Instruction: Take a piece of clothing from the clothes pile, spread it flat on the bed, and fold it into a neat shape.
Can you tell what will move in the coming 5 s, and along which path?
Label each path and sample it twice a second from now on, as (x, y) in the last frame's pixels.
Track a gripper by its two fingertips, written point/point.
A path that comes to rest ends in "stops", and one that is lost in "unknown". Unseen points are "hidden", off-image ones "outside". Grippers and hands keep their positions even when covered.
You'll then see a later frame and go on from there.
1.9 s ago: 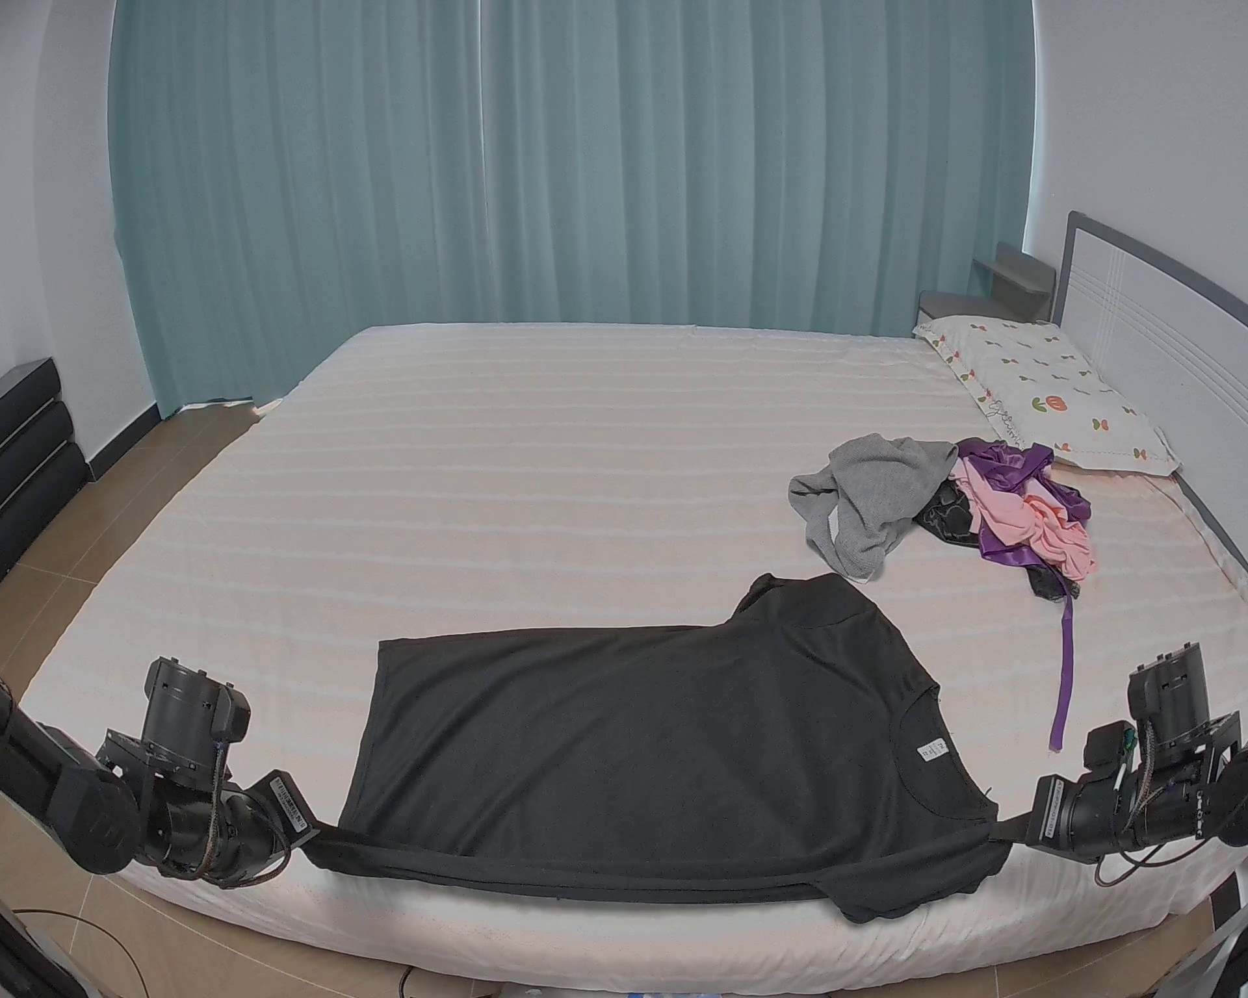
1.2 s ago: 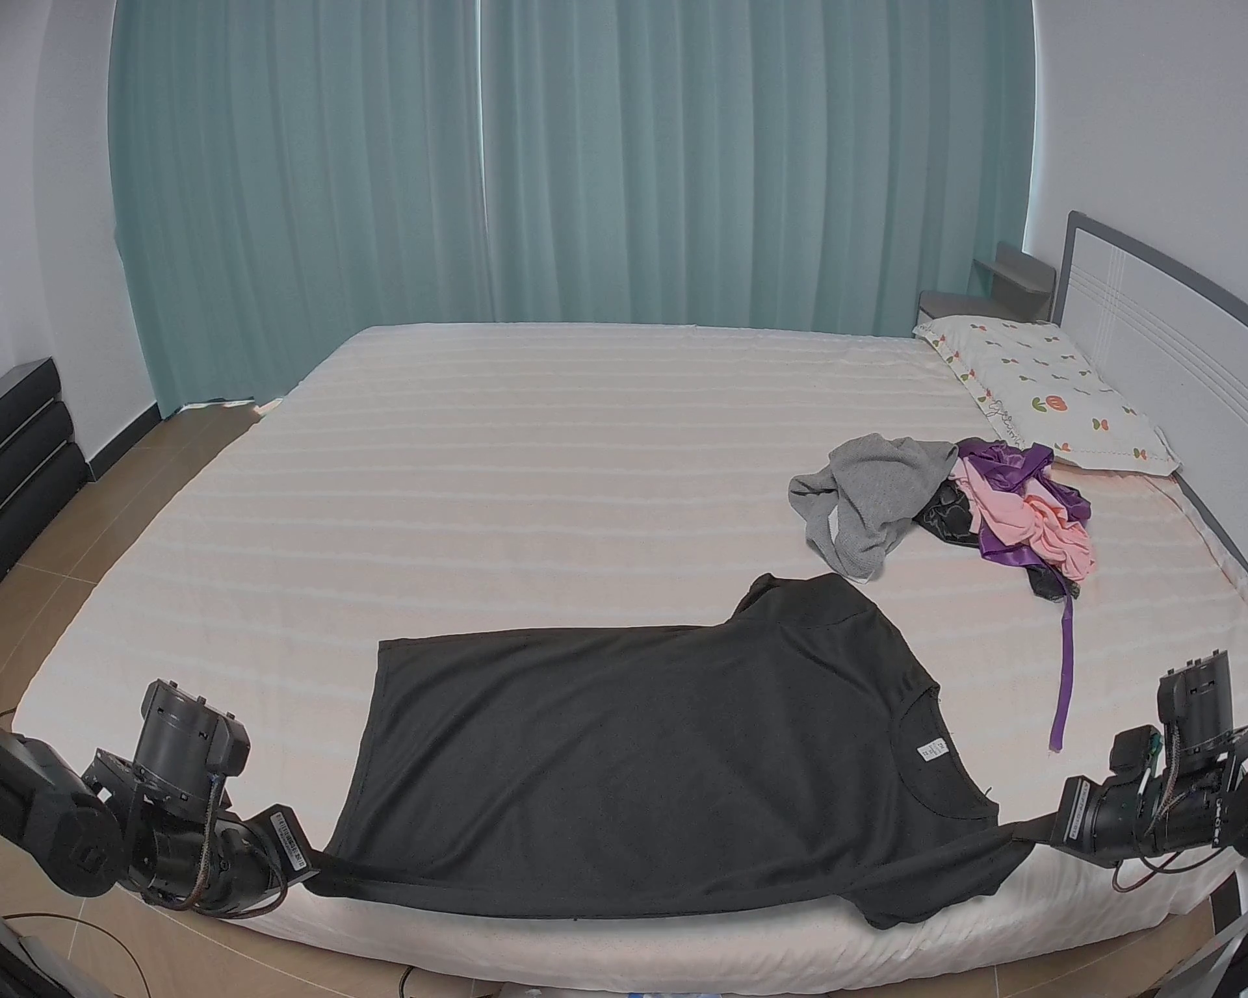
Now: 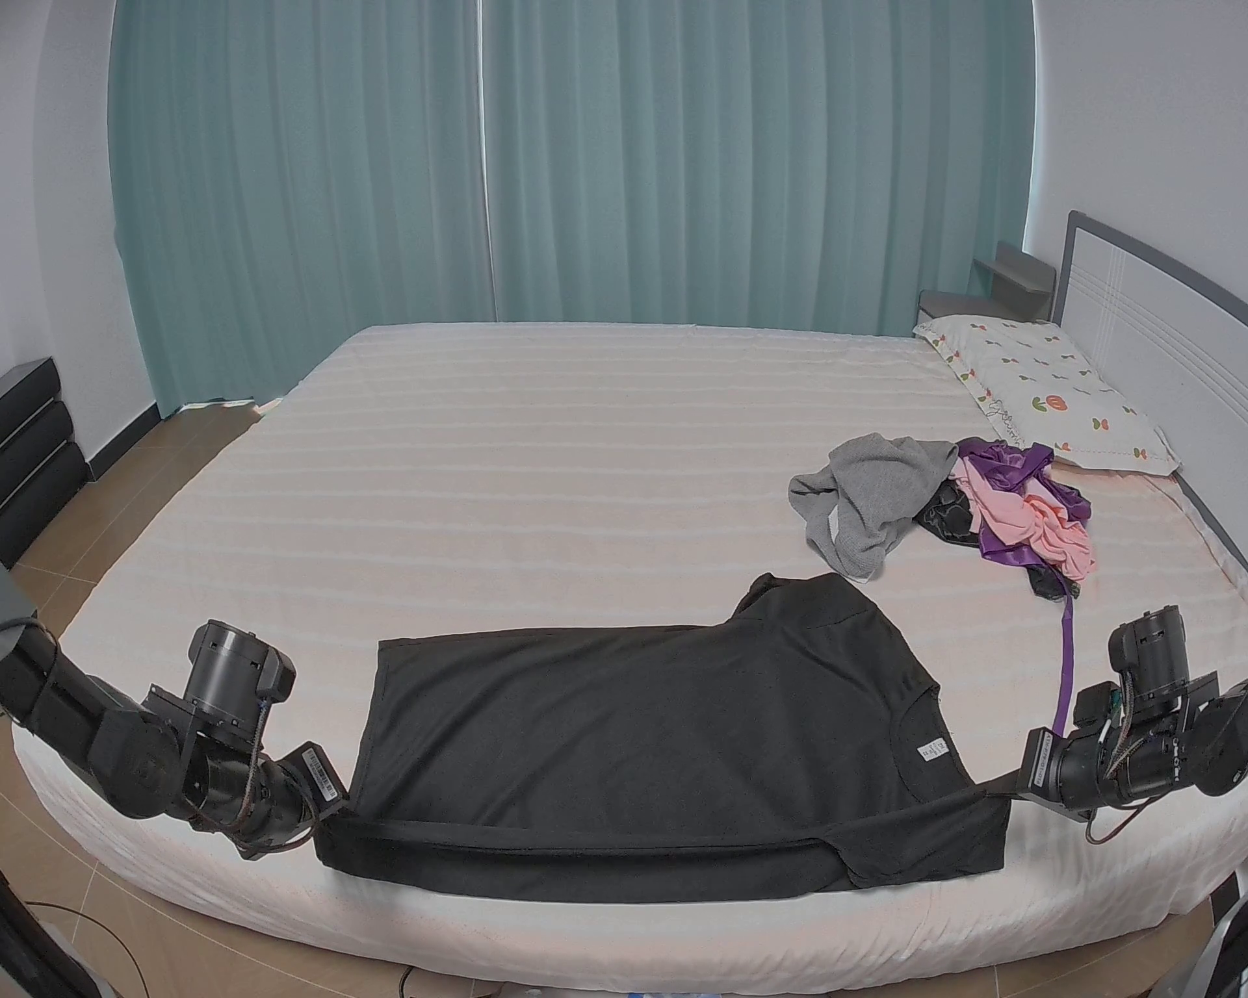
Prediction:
robot's left gripper: (326, 817)/(331, 814) (316, 809)/(321, 806) (335, 788)/(340, 785) (350, 788)/(355, 785) (349, 795)/(377, 775) (321, 802)/(384, 742) (313, 850)/(366, 780) (317, 855)/(367, 783) (311, 818)/(361, 746) (324, 810)/(378, 742) (349, 768)/(352, 764)
robot's right gripper: (992, 790)/(995, 791) (984, 782)/(988, 784) (974, 766)/(977, 767) (964, 766)/(967, 768) (946, 761)/(959, 767) (928, 738)/(986, 774) (915, 742)/(971, 764) (910, 764)/(956, 781) (942, 770)/(945, 772) stops

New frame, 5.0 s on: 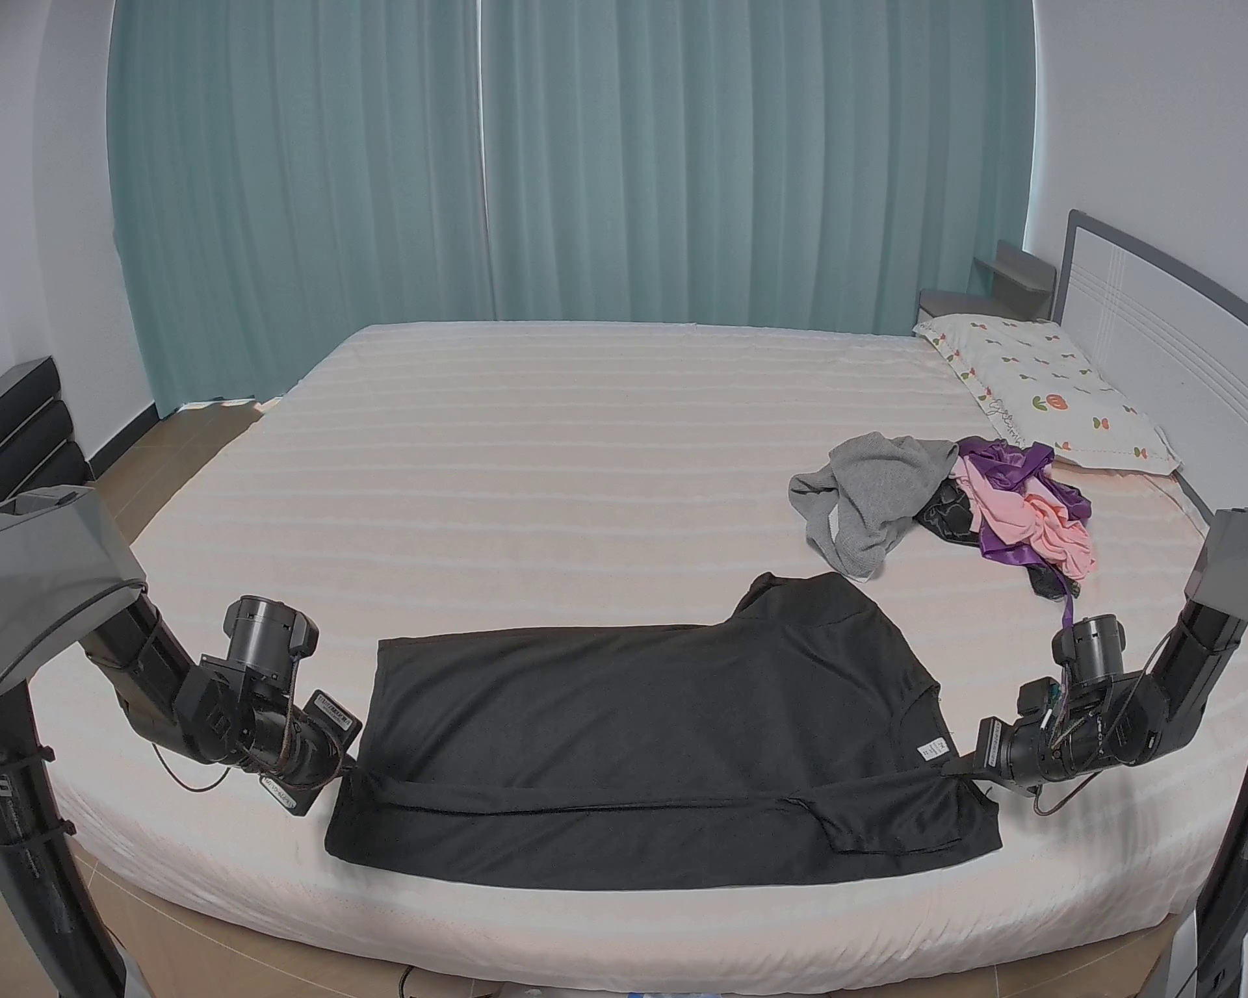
robot's left gripper: (349, 768)/(352, 764) (336, 767)/(339, 763) (330, 779)/(349, 742) (316, 799)/(360, 720) (364, 825)/(420, 749) (376, 813)/(429, 737) (368, 790)/(415, 713) (337, 744)/(366, 659) (381, 779)/(423, 693) (428, 810)/(482, 732) (414, 761)/(458, 681)
robot's right gripper: (946, 772)/(948, 773) (946, 767)/(949, 768) (940, 750)/(949, 755) (929, 721)/(976, 765) (934, 700)/(971, 756) (928, 717)/(960, 775) stops

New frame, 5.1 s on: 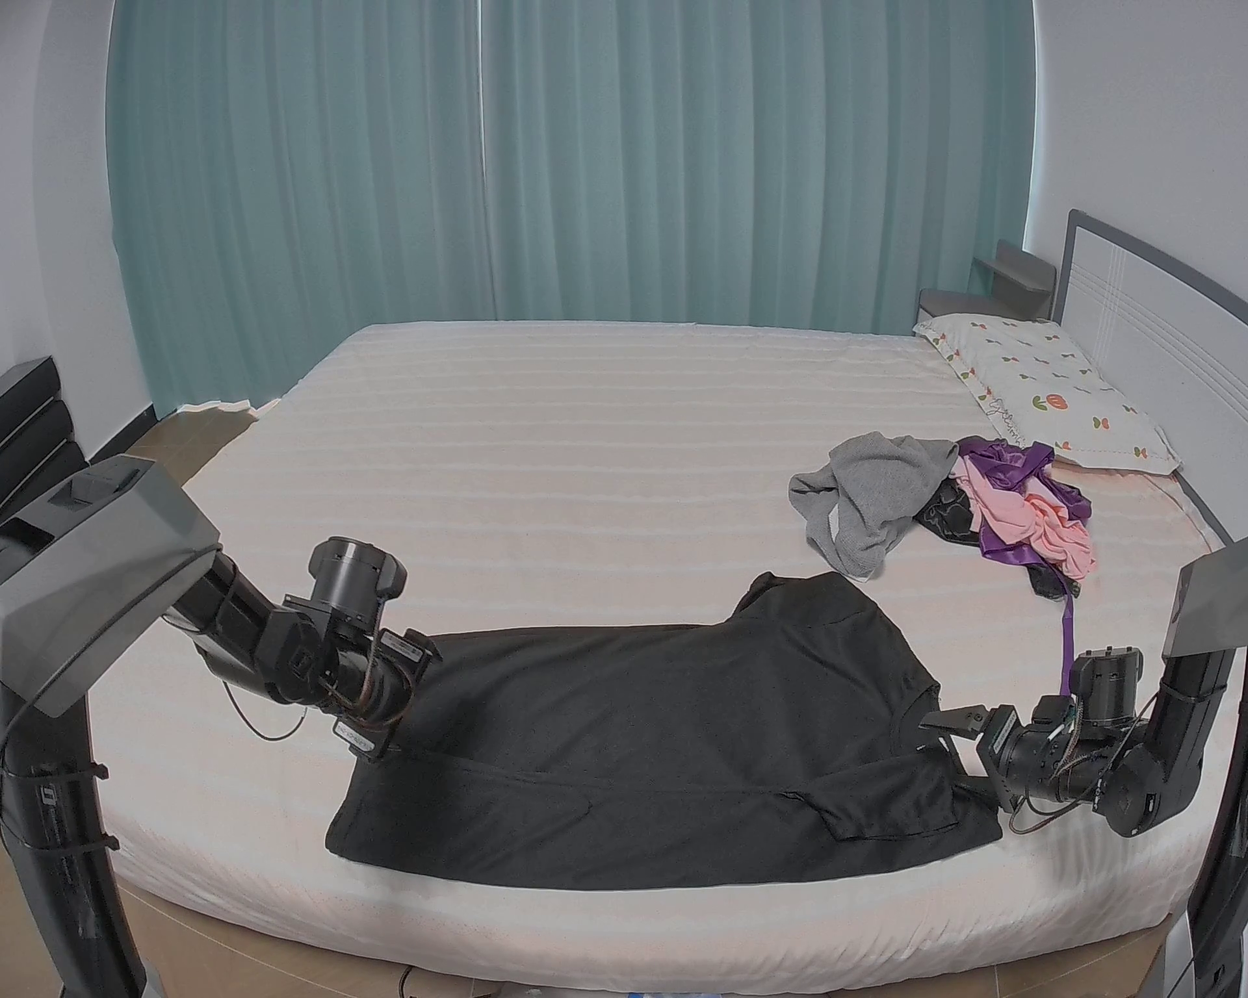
robot's left gripper: (398, 747)/(439, 666) (367, 719)/(409, 637) (355, 734)/(420, 686) (360, 746)/(424, 709) (364, 753)/(430, 722) (379, 754)/(399, 745) (363, 745)/(367, 743) (350, 757)/(354, 754) (370, 786)/(373, 782) (385, 797)/(387, 793) (386, 793)/(388, 789)
robot's right gripper: (925, 723)/(956, 780) (925, 723)/(957, 779) (928, 715)/(957, 770) (925, 727)/(955, 780) (921, 730)/(952, 783) (921, 731)/(952, 784) (918, 737)/(952, 787) (900, 726)/(940, 772) (903, 706)/(951, 741) (911, 735)/(937, 750) (933, 727)/(936, 729)

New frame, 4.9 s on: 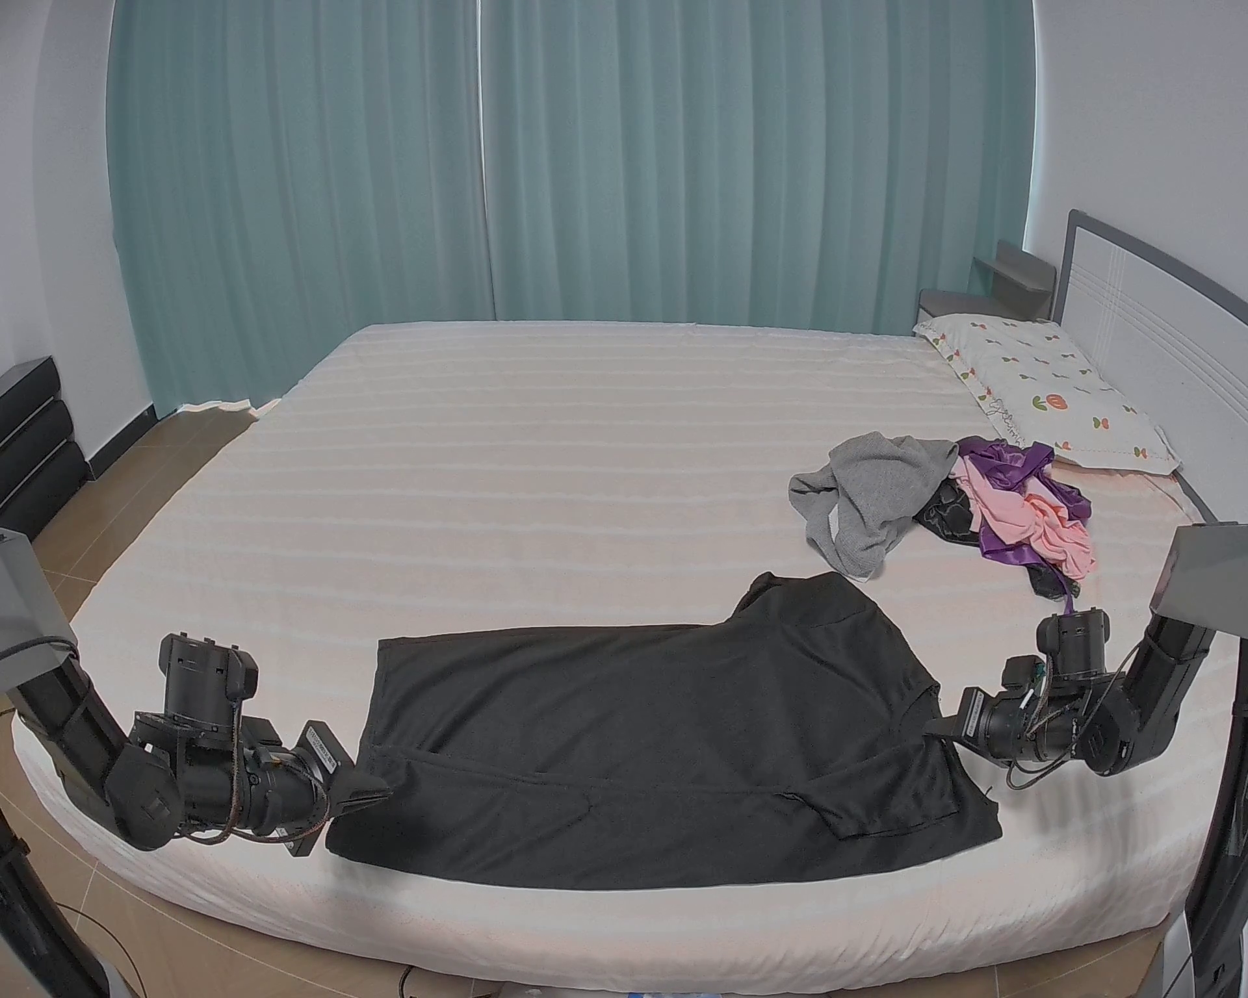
robot's left gripper: (385, 795)/(388, 790) (388, 796)/(390, 792) (382, 736)/(384, 731) (380, 659)/(385, 648) (362, 664)/(407, 606) (369, 651)/(417, 606) (398, 647)/(424, 622) (402, 620)/(404, 616) stops
robot's right gripper: (928, 730)/(931, 731) (926, 716)/(949, 733) (926, 643)/(951, 703) (922, 666)/(944, 725) (920, 679)/(942, 736) (917, 690)/(939, 746) (912, 693)/(936, 748) (907, 671)/(932, 726) (890, 578)/(933, 628) (850, 561)/(903, 599) (835, 579)/(888, 614)

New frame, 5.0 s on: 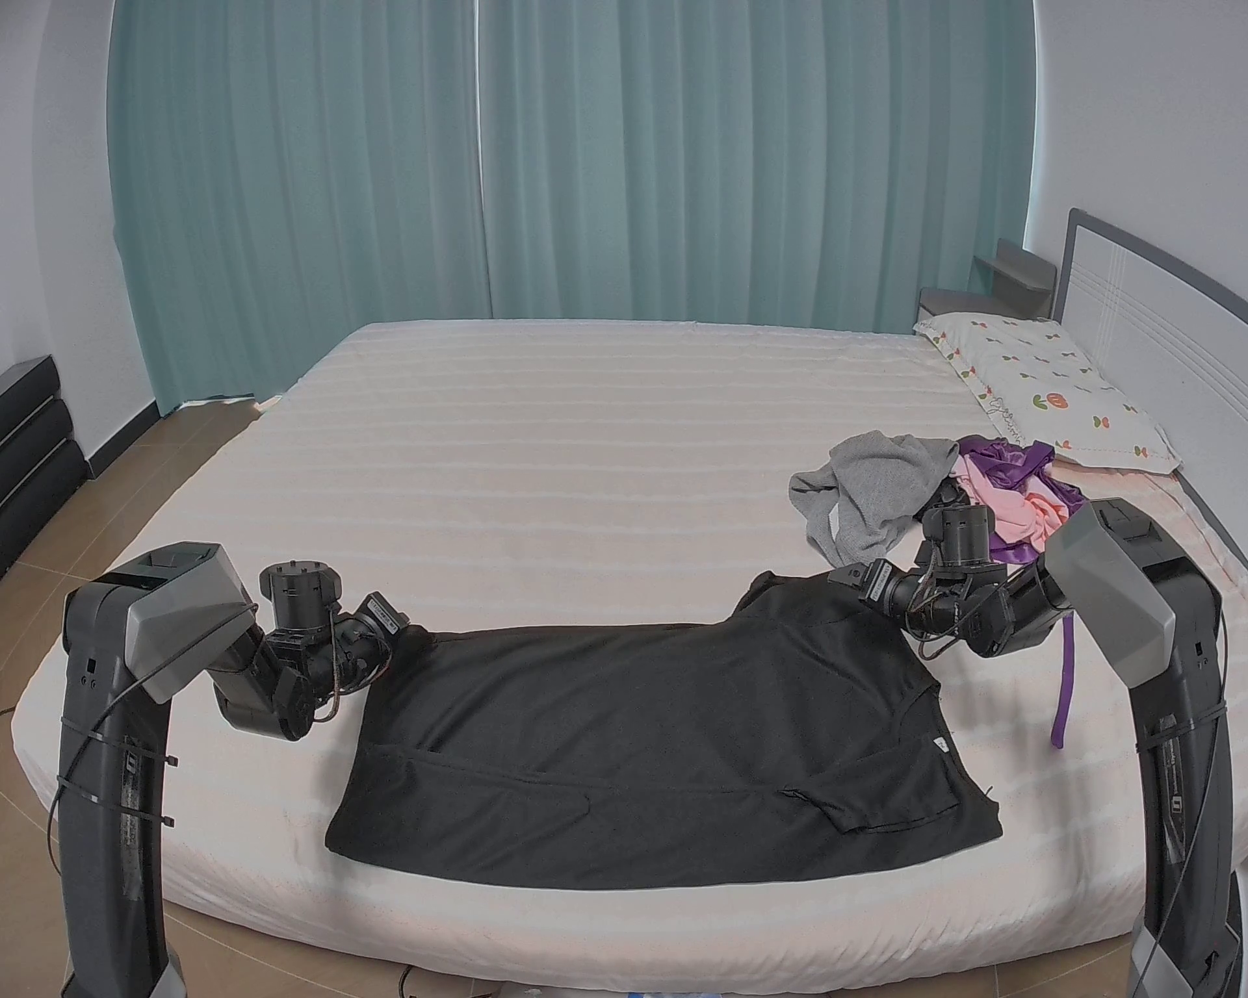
black T-shirt: (677, 747) (677, 745) (672, 741) (660, 734) (654, 728) (653, 738) (659, 758) (666, 779) stops
robot's left gripper: (403, 623)/(406, 620) (404, 623)/(406, 620) (383, 621)/(386, 618) (360, 591)/(363, 588) (350, 577)/(352, 573) (344, 588)/(347, 584) (339, 632)/(342, 628) (334, 706)/(337, 702) (314, 752)/(362, 698) (324, 713)/(371, 658) (355, 705)/(370, 692)
robot's right gripper: (835, 579)/(888, 614) (868, 605)/(871, 607) (885, 590)/(887, 592) (909, 580)/(912, 583) (920, 576)/(922, 579) (928, 602)/(930, 604) (946, 662)/(949, 664) (951, 731)/(954, 733) (929, 695)/(972, 737) (920, 686)/(963, 729) (915, 679)/(956, 726)

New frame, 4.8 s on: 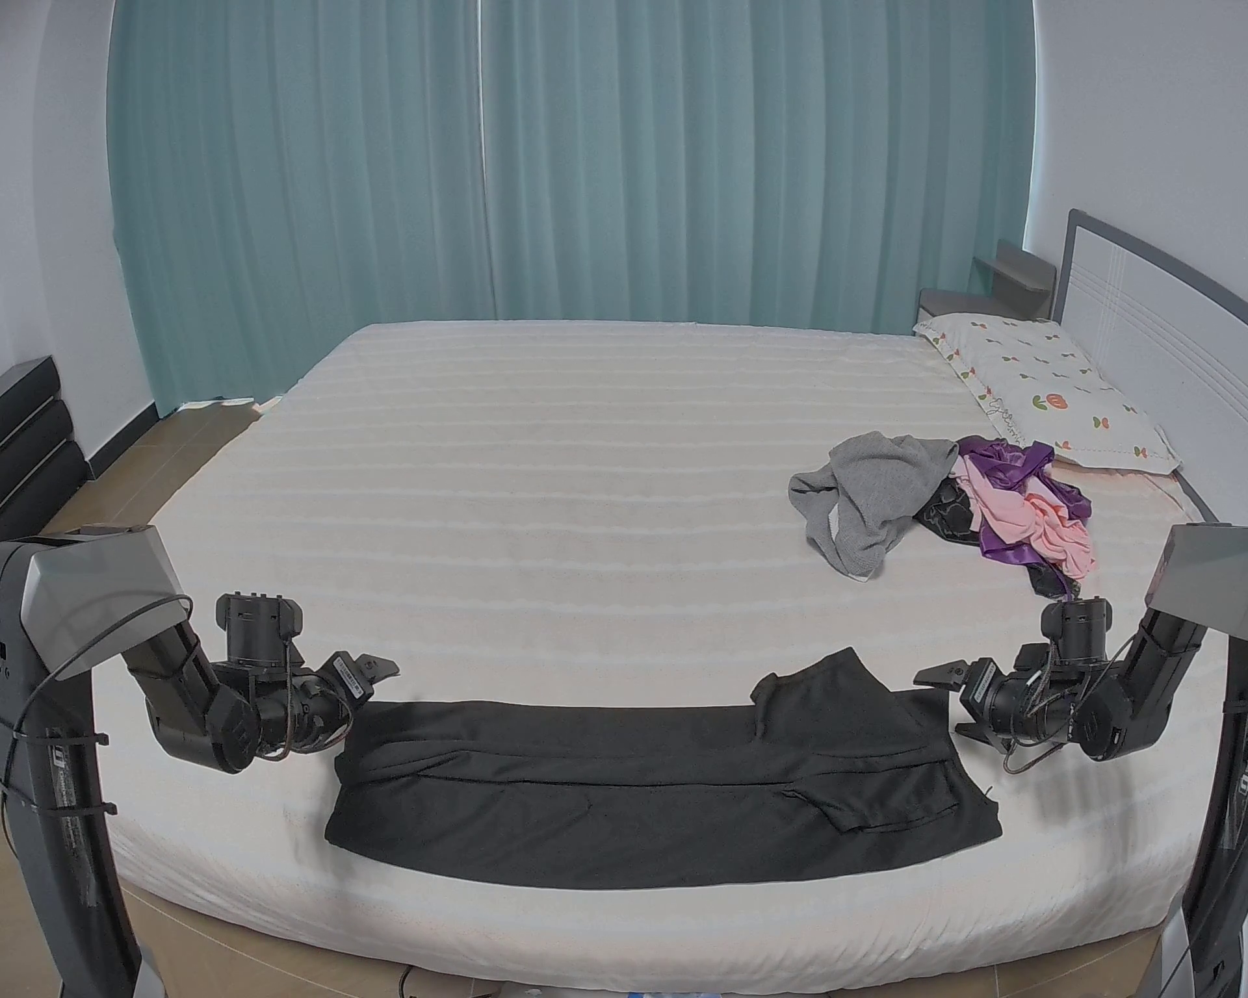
robot's left gripper: (346, 718)/(395, 671) (350, 689)/(353, 686) (346, 670)/(349, 667) (343, 665)/(346, 662) (330, 707)/(372, 645) (341, 756)/(392, 703) (332, 763)/(387, 718) (349, 720)/(352, 718) (337, 674)/(340, 671) (342, 723)/(344, 720) (332, 750)/(371, 687)
robot's right gripper: (918, 680)/(958, 728) (913, 670)/(953, 715) (929, 682)/(935, 688) (930, 668)/(932, 671) (929, 648)/(957, 701) (942, 647)/(960, 701) stops

